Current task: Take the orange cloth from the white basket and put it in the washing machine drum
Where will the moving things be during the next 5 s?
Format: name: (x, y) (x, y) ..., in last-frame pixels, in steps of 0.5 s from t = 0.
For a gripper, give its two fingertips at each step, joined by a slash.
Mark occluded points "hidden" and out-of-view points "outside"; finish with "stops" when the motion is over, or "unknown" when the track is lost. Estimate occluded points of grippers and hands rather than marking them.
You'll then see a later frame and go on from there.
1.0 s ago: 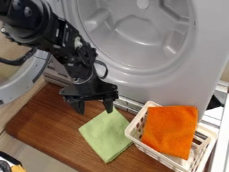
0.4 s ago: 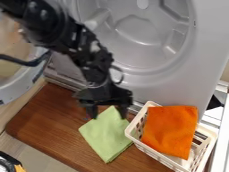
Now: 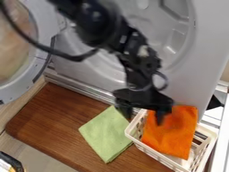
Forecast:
orange cloth: (170, 130) (170, 130) (170, 132) (170, 133) (169, 135) (173, 131) (167, 116) (150, 89) (141, 62) (143, 48) (145, 44)
black robot gripper: (129, 120)/(159, 125) (148, 127)/(177, 136) (155, 134)/(176, 142) (159, 141)/(171, 146) (160, 147)/(166, 149) (164, 140)/(171, 143) (156, 128)/(163, 130) (139, 104)/(145, 105) (131, 77)/(137, 78) (134, 60)/(140, 60) (137, 54)/(142, 54)

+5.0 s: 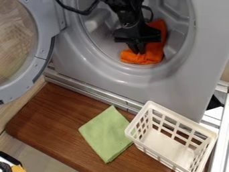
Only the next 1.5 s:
orange cloth: (145, 44) (144, 46) (137, 51) (135, 55)
black robot gripper: (137, 54)/(142, 54) (134, 57)/(153, 57) (127, 59)/(152, 60) (119, 72)/(148, 74)

